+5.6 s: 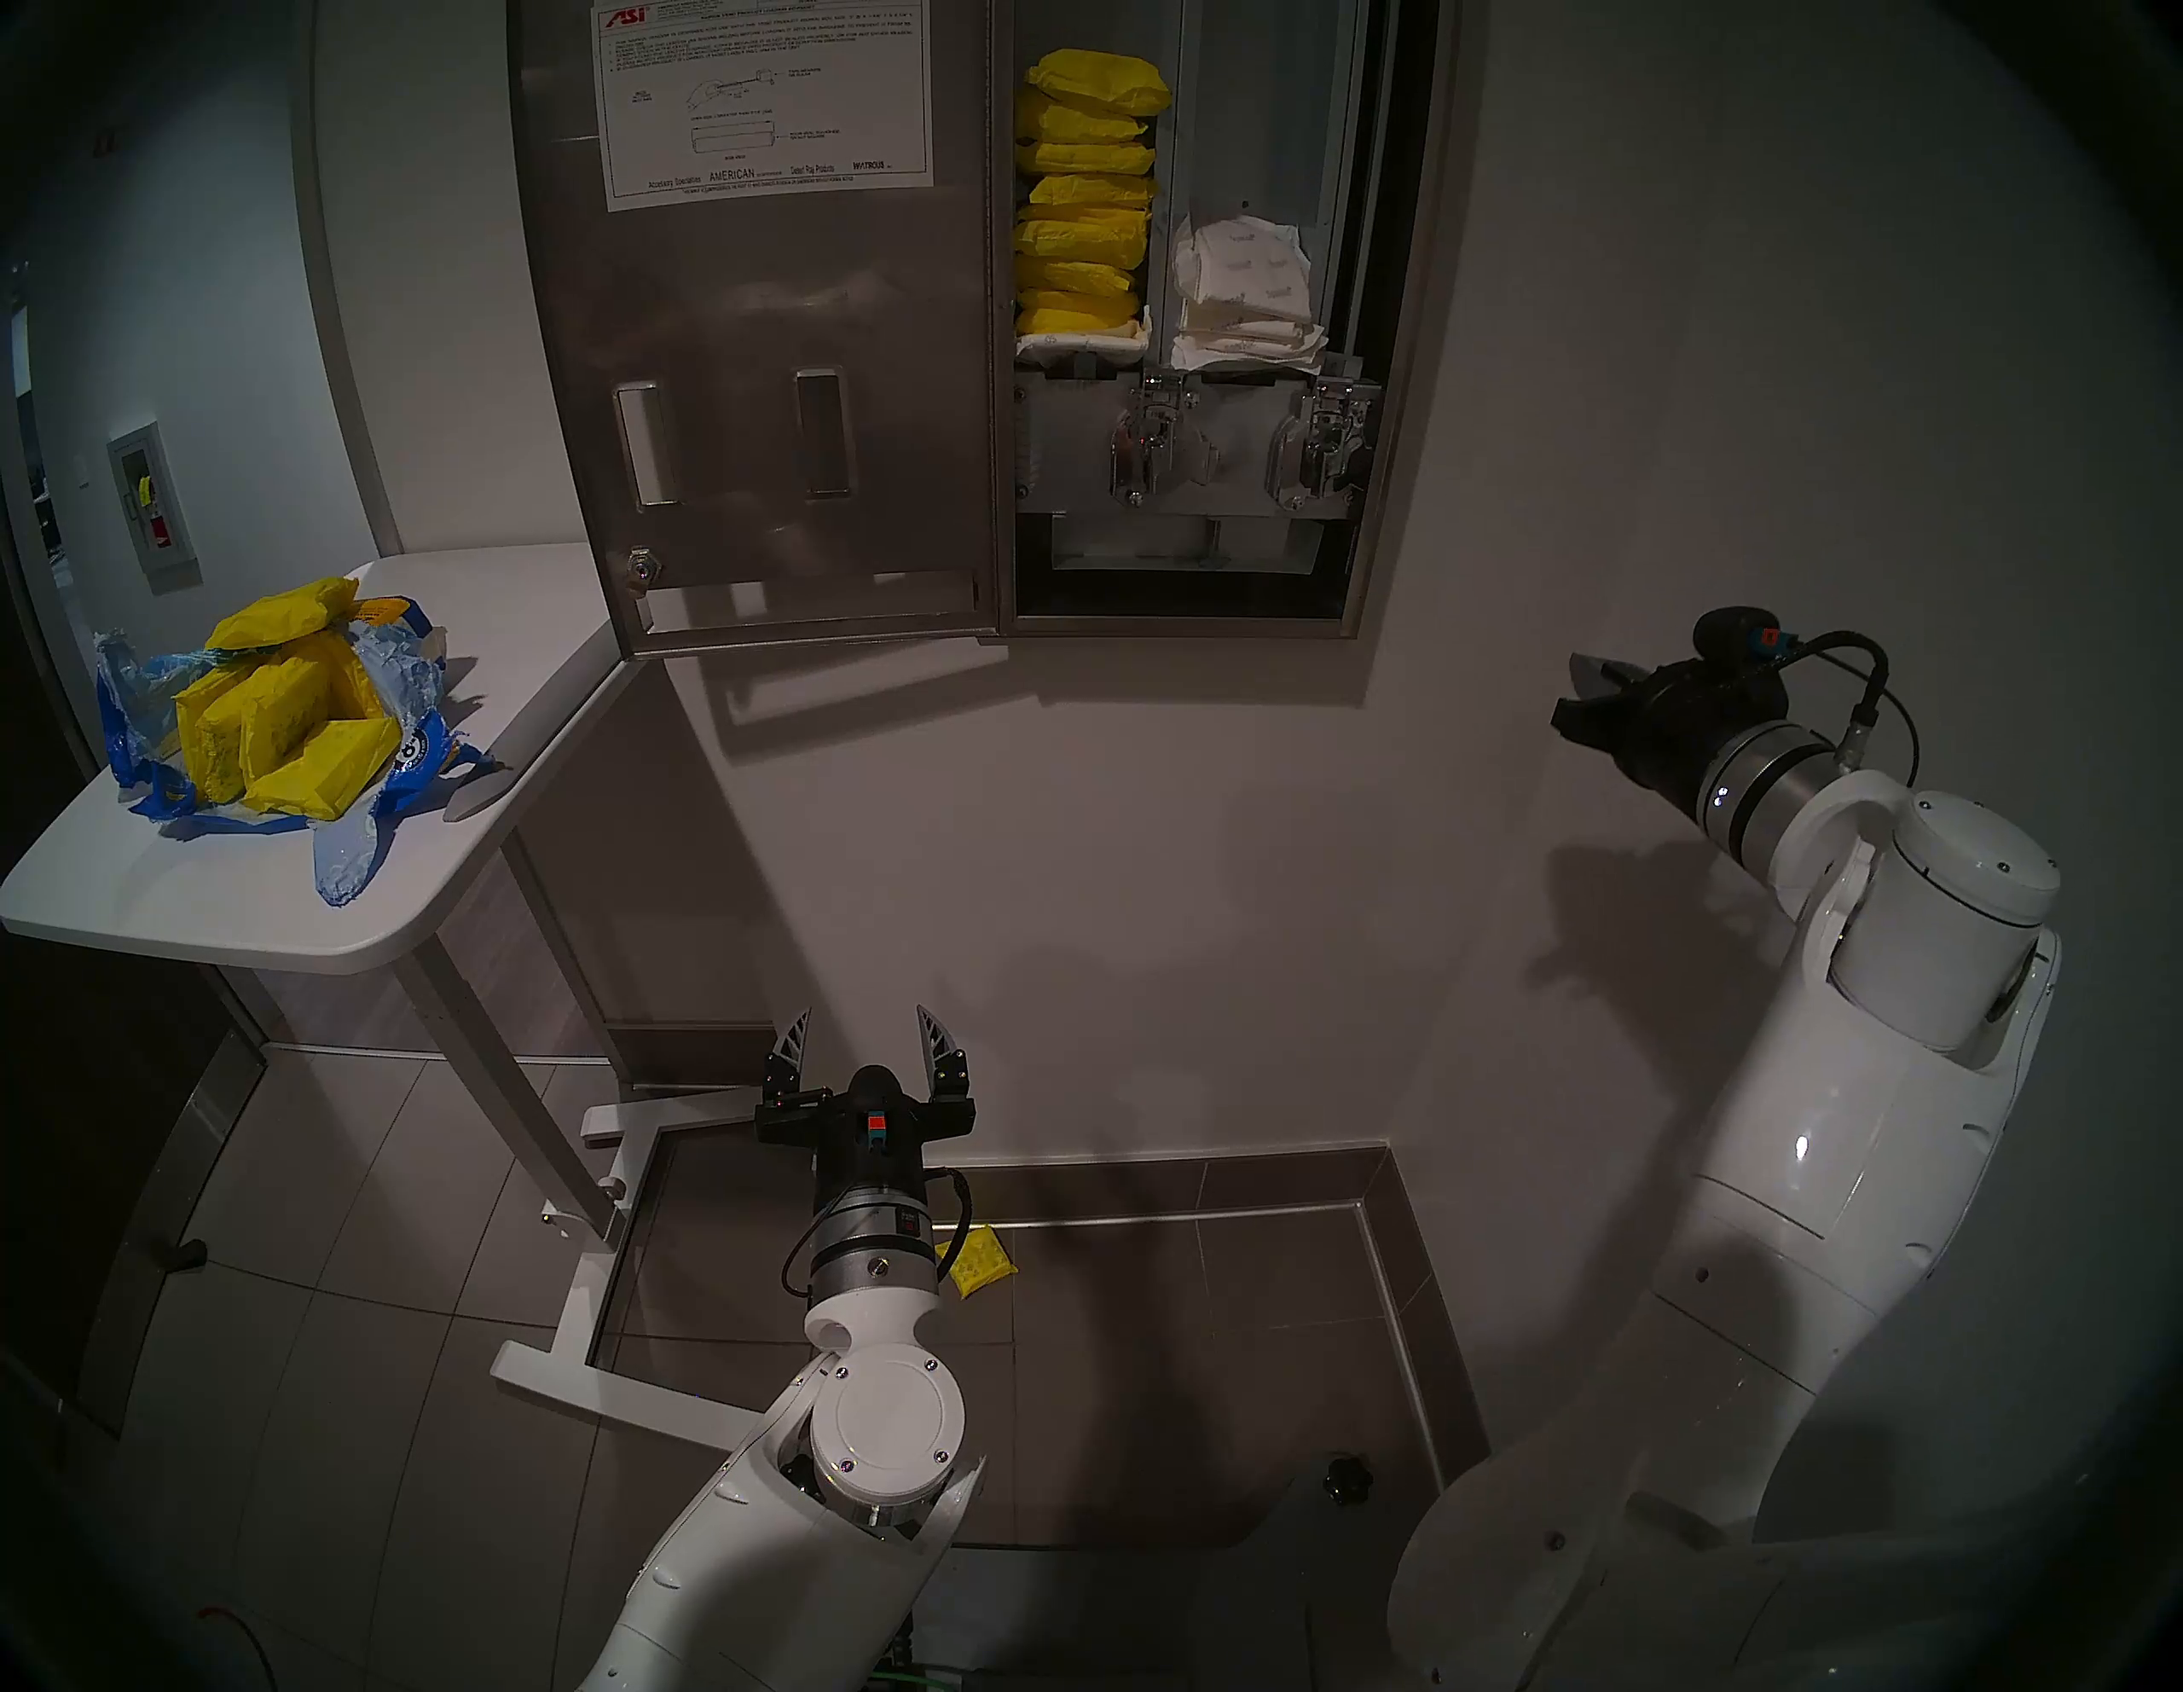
robot's left gripper: (815, 1052)/(922, 1051) (814, 1051)/(921, 1051) (814, 1052)/(921, 1051) (814, 1052)/(921, 1051) (811, 1063)/(918, 1053) (812, 928)/(925, 912) (786, 821)/(913, 802) (795, 823)/(928, 813) (794, 816)/(930, 809) (662, 762)/(817, 738) (389, 711)/(550, 646)
robot's right gripper: (1613, 681)/(1611, 681) (1569, 728)/(1566, 728) (1581, 746)/(1571, 747) stops

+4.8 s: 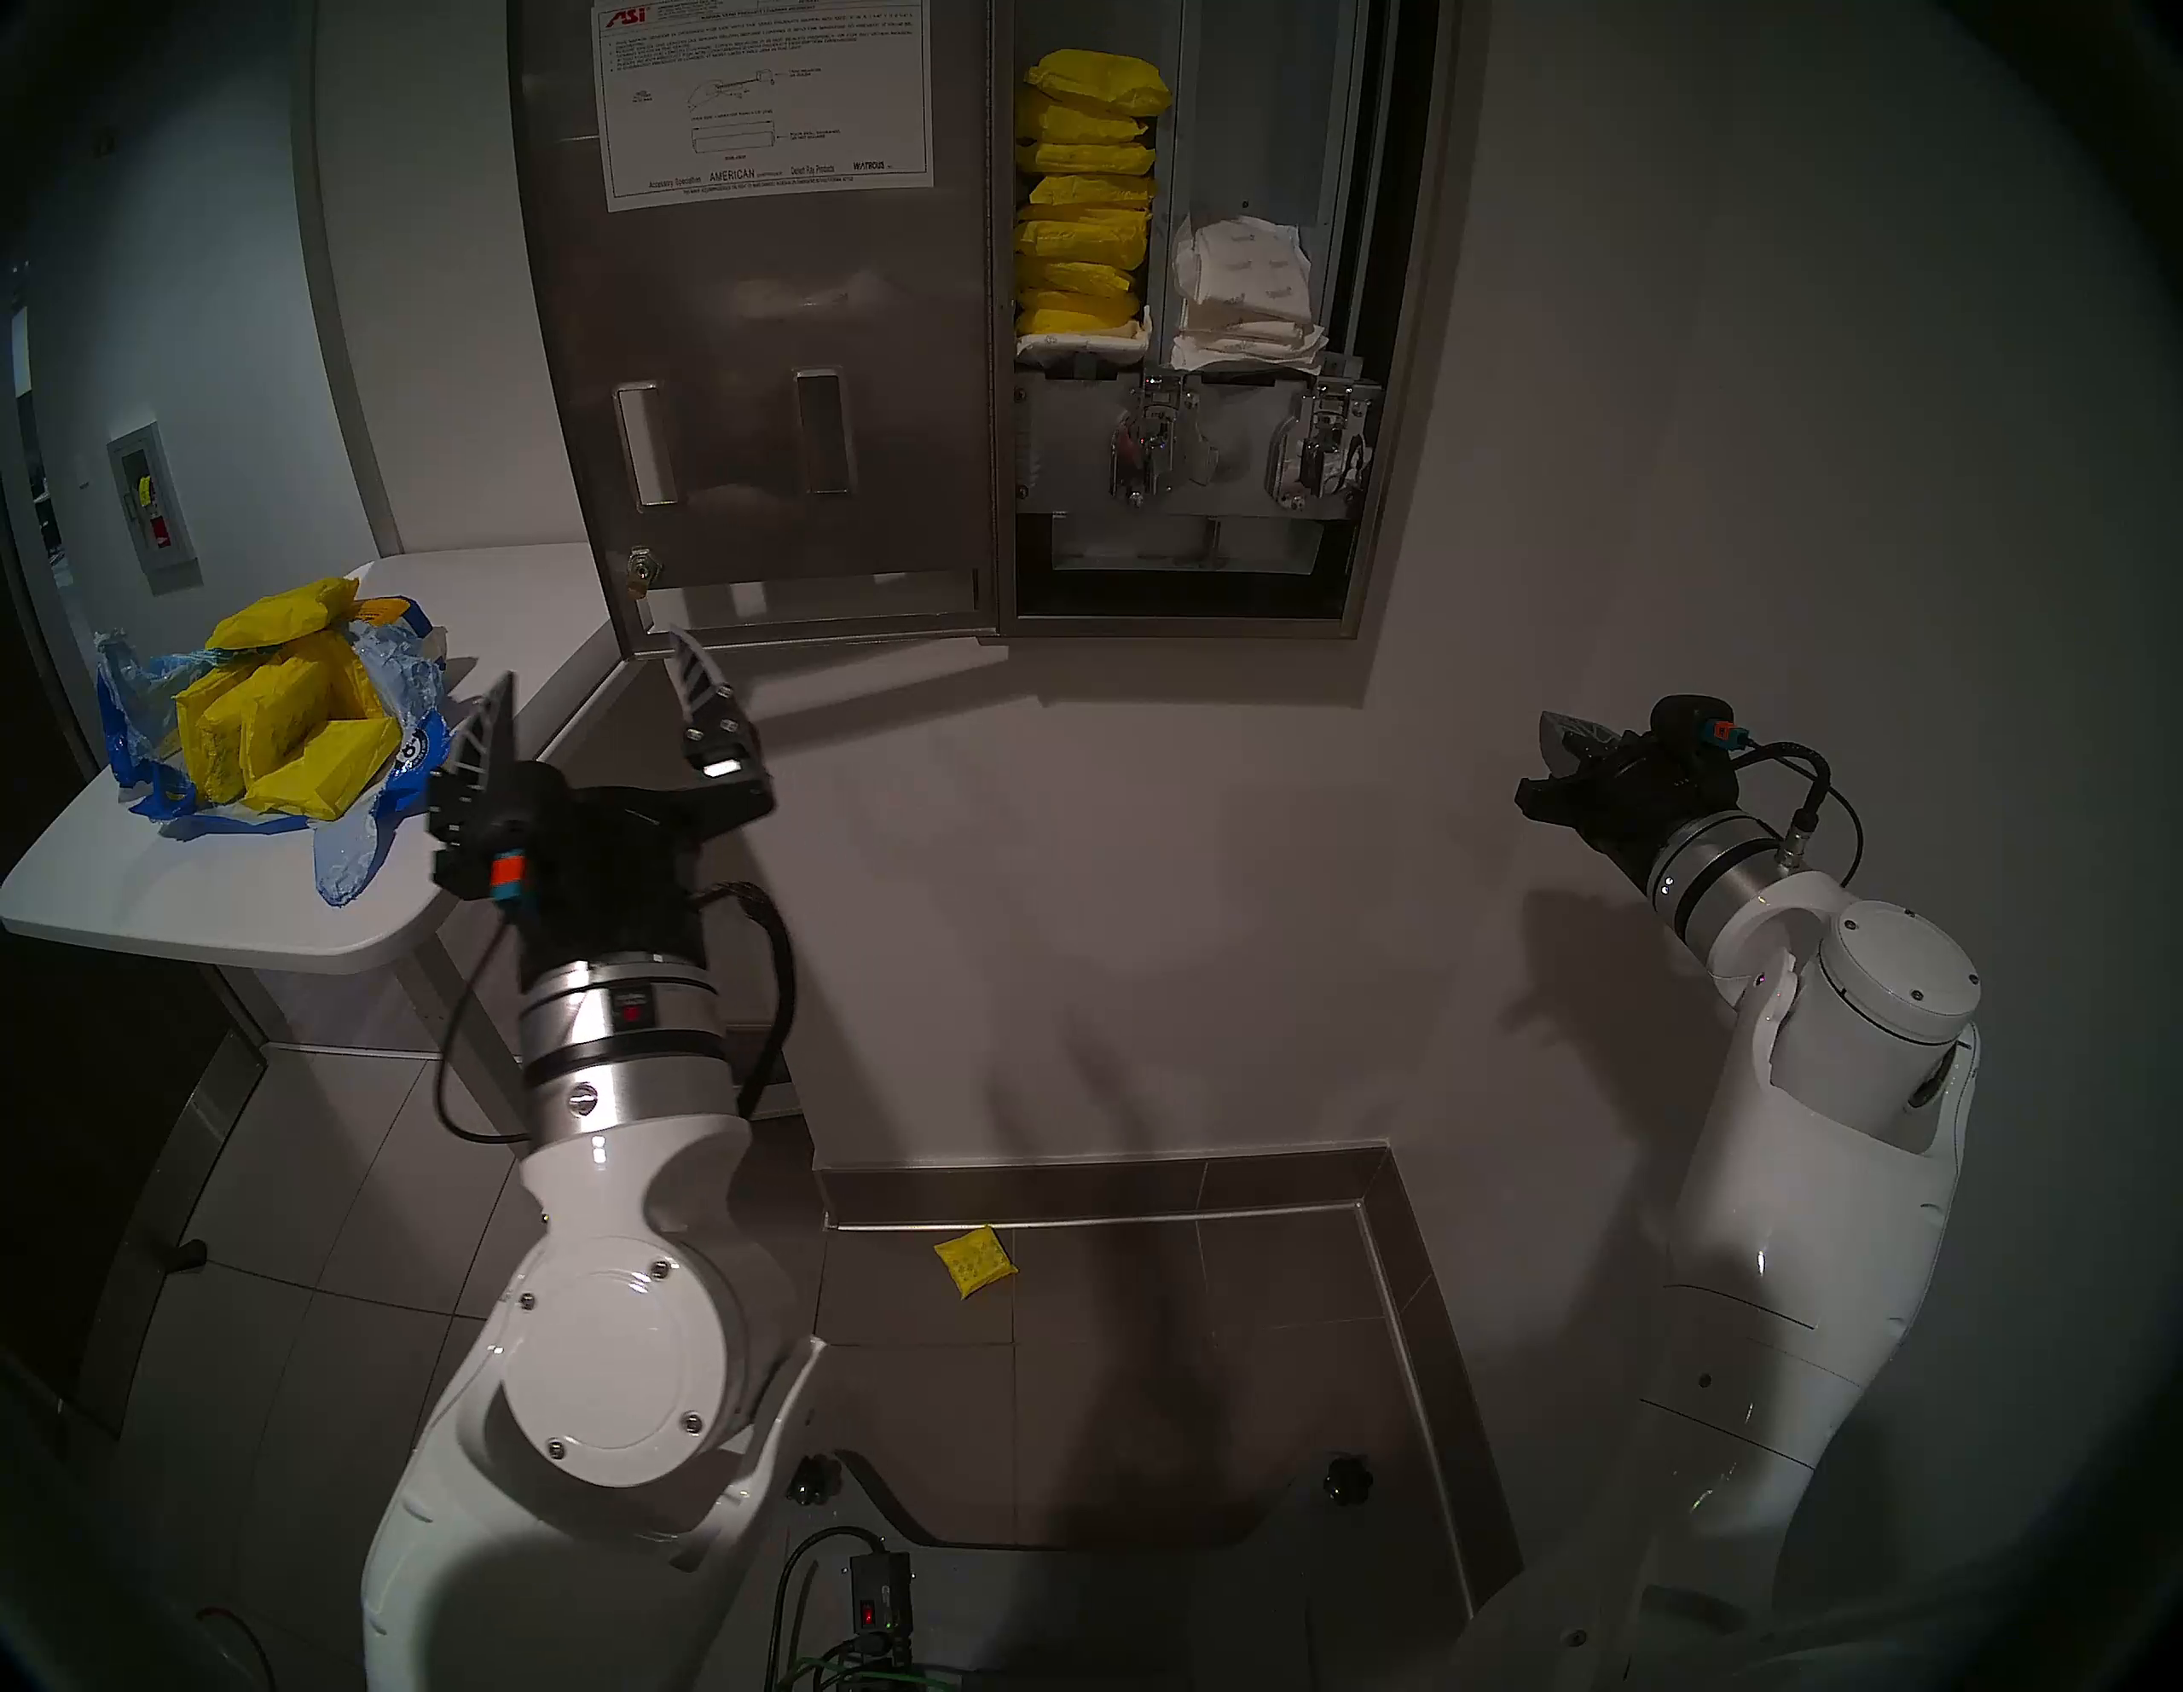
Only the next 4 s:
robot's left gripper: (514, 743)/(676, 697) (229, 695)/(366, 602) outside/(172, 595) outside/(170, 538) (137, 685)/(184, 563) (168, 691)/(229, 573) (151, 629)/(244, 546) (142, 643)/(247, 609) outside/(188, 695)

